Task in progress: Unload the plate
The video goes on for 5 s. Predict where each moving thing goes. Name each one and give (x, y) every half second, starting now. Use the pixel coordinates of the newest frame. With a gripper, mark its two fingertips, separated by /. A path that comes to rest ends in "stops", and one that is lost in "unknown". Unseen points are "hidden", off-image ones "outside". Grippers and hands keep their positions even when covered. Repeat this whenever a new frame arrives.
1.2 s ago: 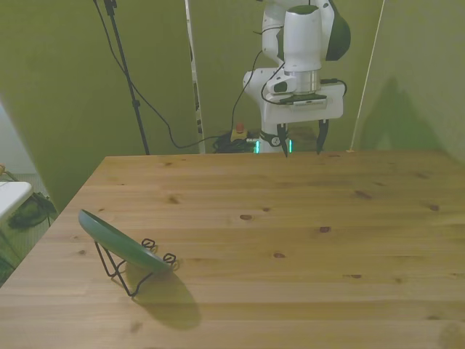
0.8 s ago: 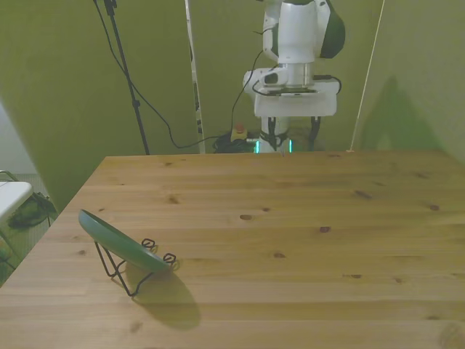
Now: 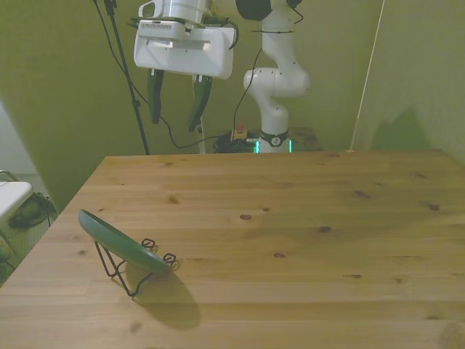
green plate: (124, 242) (124, 242) (124, 242) (124, 242) (124, 242) (124, 242) (124, 242) (122, 245) (120, 248) (117, 251) (166, 215)
robot gripper: (155, 123)/(191, 131) (113, 110)/(150, 121) (59, 121)/(100, 137) (51, 143)/(95, 160) (60, 182)/(108, 194) (49, 212)/(101, 217) (44, 222)/(99, 226) (51, 226)/(92, 229) (60, 228)/(83, 230) (70, 230)/(74, 230) (114, 195)/(118, 195)

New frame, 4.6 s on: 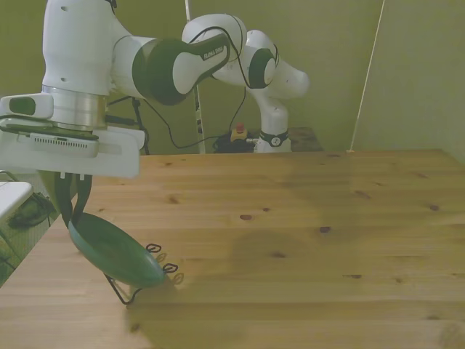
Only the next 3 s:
green plate: (116, 250) (179, 207) (259, 250) (271, 265) (261, 264) (255, 267) (255, 268)
robot gripper: (69, 229)/(73, 229) (125, 186)/(130, 187) (207, 230)/(211, 231) (222, 249)/(227, 250) (215, 251)/(220, 252) (204, 249)/(218, 248) (200, 185)/(232, 186)

